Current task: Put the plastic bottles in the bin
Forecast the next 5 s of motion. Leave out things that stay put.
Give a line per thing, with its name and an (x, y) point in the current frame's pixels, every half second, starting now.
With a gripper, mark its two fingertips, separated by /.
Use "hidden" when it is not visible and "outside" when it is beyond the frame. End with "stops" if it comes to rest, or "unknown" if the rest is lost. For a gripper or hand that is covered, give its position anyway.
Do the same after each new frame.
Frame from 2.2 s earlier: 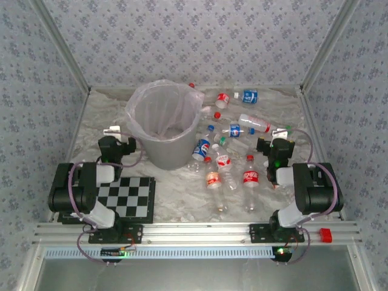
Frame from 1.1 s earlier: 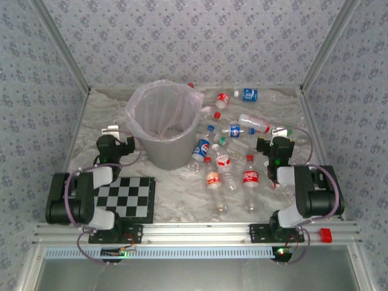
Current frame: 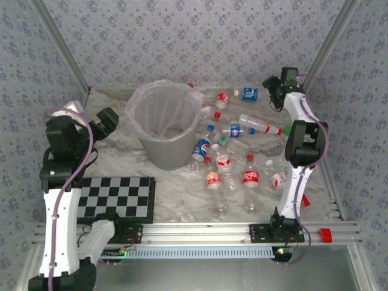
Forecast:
blue-label bottle with white cap: (256, 95) (255, 94) (254, 93) (264, 87) (264, 72) (216, 81) (176, 111) (169, 127) (170, 132) (170, 137) (166, 136)
Coca-Cola bottle with red cap: (250, 184) (250, 184) (250, 184) (250, 184) (250, 184) (250, 184) (253, 184) (256, 184) (258, 184) stops
grey bin with plastic liner: (165, 124) (165, 124) (165, 124) (165, 124) (165, 124) (165, 124) (170, 126) (172, 128) (170, 129) (168, 130) (164, 129)
large Pepsi bottle: (201, 150) (201, 150) (201, 150) (201, 150) (201, 150) (201, 150) (205, 151) (208, 152) stops
orange-label bottle: (215, 185) (215, 185) (215, 185) (215, 185) (215, 185) (215, 185) (218, 186) (221, 187) stops
robot's left gripper: (93, 124)/(112, 112) (117, 127)/(136, 117) (124, 132)/(142, 123) (127, 130)/(144, 121) (131, 130)/(148, 120) (134, 133)/(149, 123) (138, 129)/(146, 124) (138, 126)/(144, 122) (135, 121)/(139, 119) (123, 115)/(123, 114) (113, 117)/(113, 117)
robot's right gripper: (267, 85)/(275, 100) (257, 86)/(262, 102) (253, 87)/(256, 100) (263, 87)/(266, 96) (269, 66)/(274, 73) (212, 80)/(220, 81) (170, 116)/(178, 112) (164, 136)/(174, 129) (162, 128)/(183, 115) (231, 91)/(252, 96) (216, 95)/(234, 103)

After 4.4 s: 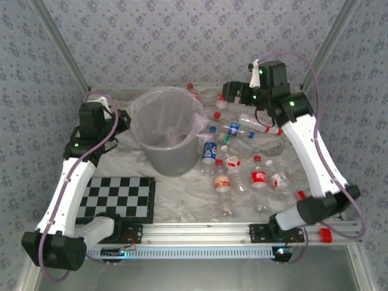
blue-label bottle with white cap: (170, 137) (167, 136) (163, 135) (161, 135) (163, 134) (168, 132) (174, 130) (174, 130) hidden hidden hidden
Coca-Cola bottle with red cap: (195, 99) (194, 100) (192, 100) (194, 99) (202, 85) (205, 66) (173, 94) (174, 113) (174, 127) (178, 129) (178, 129)
grey bin with plastic liner: (169, 130) (165, 129) (161, 129) (160, 129) (162, 128) (167, 127) (173, 126) stops
robot's left gripper: (126, 116)/(127, 115) (114, 118)/(114, 118) (110, 120)/(113, 118) (112, 125)/(122, 118) (123, 125)/(133, 118) (134, 123)/(142, 119) (140, 117)/(146, 114) (139, 118)/(146, 114) (139, 115)/(146, 112) stops
robot's right gripper: (226, 90)/(249, 93) (222, 94)/(240, 101) (187, 106)/(204, 109) (192, 111)/(202, 114) (198, 99)/(208, 101) (211, 83)/(221, 83) (179, 113)/(190, 109) (181, 128)/(192, 123) (173, 131)/(192, 120) (178, 116)/(199, 106) (235, 88)/(258, 93)

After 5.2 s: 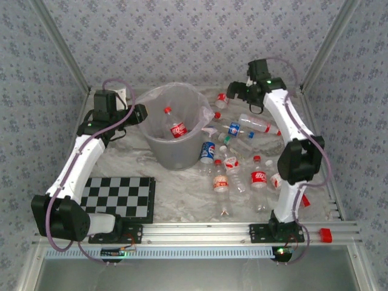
red-label bottle with red cap: (223, 99) (223, 99) (222, 98) (223, 97) (233, 73) (217, 69) (187, 99) (177, 110) (174, 126) (167, 128) (167, 128)
robot's right gripper: (232, 94)/(252, 100) (215, 98)/(232, 104) (217, 94)/(232, 100) (221, 97)/(230, 101) (230, 72)/(239, 75) (219, 66)/(229, 67) (179, 103)/(187, 100) (175, 113)/(182, 109) (168, 136)/(182, 129) (164, 128)/(183, 118) (204, 95)/(229, 84)

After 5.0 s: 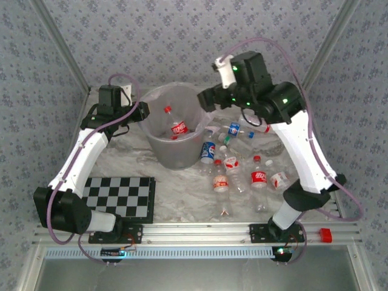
white-capped bottle with red and white label: (282, 183) (282, 183) (283, 186) (283, 179) (281, 170) (274, 163) (273, 161) (277, 150) (278, 127) (238, 100) (191, 100)
robot's right gripper: (203, 95)/(228, 83) (278, 142)/(297, 146) (270, 171)/(291, 183) (272, 171)/(291, 184) (270, 156)/(283, 166) (266, 153)/(287, 163) (263, 159)/(280, 168) (270, 149)/(283, 156) (278, 125)/(288, 131) (239, 93)/(248, 97) (188, 98)/(197, 99)

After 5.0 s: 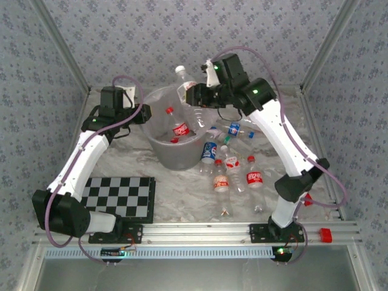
white-capped bottle with red and white label: (191, 100) (174, 117) (179, 137) stops
Coca-Cola bottle with red cap: (255, 184) (255, 184) (259, 184) (259, 184) (259, 184) (259, 184) (260, 185) (261, 181) (259, 143) (227, 114) (178, 104)
robot's right gripper: (188, 98)/(197, 99) (171, 119)/(180, 117) (167, 132)/(185, 127) (171, 126)/(190, 120) (198, 109)/(222, 105) (252, 145)/(273, 152) (252, 182)/(270, 188) (255, 181)/(267, 186) (255, 144)/(266, 150) (223, 92)/(232, 93) (175, 107)/(186, 105)

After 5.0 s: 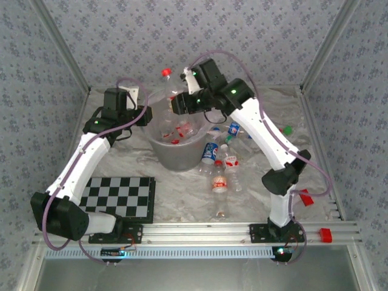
Coca-Cola bottle with red cap: (184, 127) (188, 127) (191, 127) (193, 126) (192, 125) stops
red-label bottle with red cap: (169, 127) (172, 126) (176, 126) (177, 125) (176, 123) stops
Coca-Cola bottle with red cap: (178, 104) (175, 115) (172, 125) (169, 131) stops
frosted bottle with red stripe: hidden hidden hidden (259, 124) hidden (259, 124) (259, 124) (259, 125) (259, 126) (264, 113) (266, 97)
robot's right gripper: (175, 106)/(186, 105) (174, 129)/(183, 127) (166, 139)/(179, 137) (167, 135)/(188, 131) (186, 117)/(209, 111) (242, 104)/(264, 114) (268, 112)/(276, 132) (259, 118)/(264, 136) (259, 120)/(263, 135) (266, 113)/(268, 124) (274, 92)/(277, 102)

